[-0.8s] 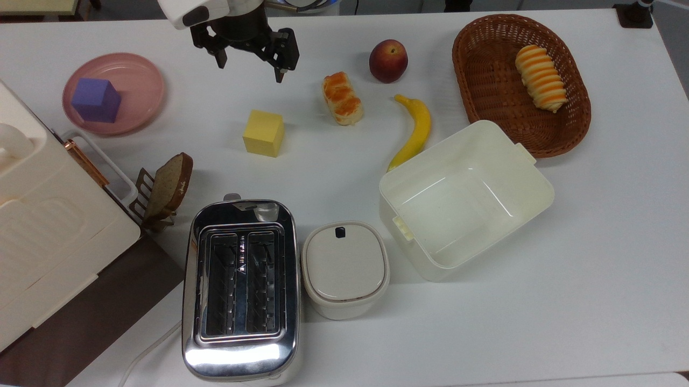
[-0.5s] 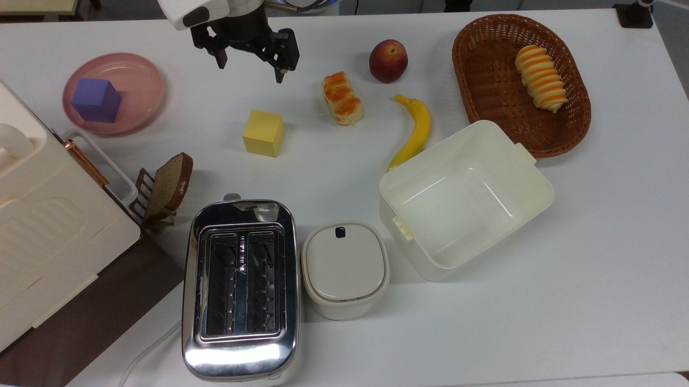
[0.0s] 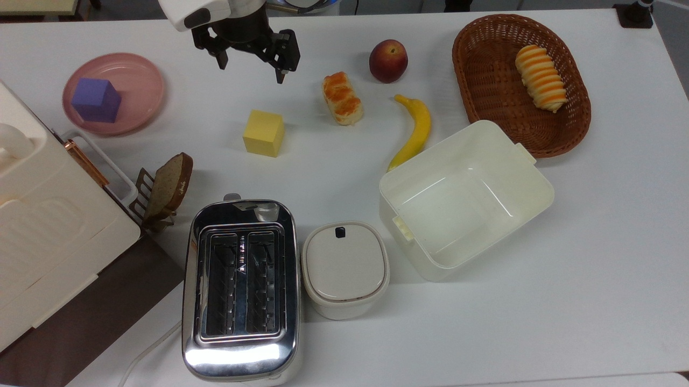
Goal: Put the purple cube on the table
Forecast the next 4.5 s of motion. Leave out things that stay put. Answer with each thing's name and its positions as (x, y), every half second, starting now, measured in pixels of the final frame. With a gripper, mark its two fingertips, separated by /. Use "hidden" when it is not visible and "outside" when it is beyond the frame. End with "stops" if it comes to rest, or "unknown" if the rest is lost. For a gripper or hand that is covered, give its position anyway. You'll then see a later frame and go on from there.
purple cube: (96, 100) (96, 100) (96, 100) (95, 100) (91, 100) (89, 101) (122, 111) (206, 131) (239, 123) (239, 123)
gripper: (227, 65)/(279, 78) (217, 64)/(269, 77) (115, 44)/(166, 54) (75, 55)/(121, 66) (62, 78)/(107, 90) (83, 101)/(121, 110) (91, 90)/(120, 95) (183, 108)/(227, 115) (225, 117)/(273, 125) (241, 73)/(295, 81)

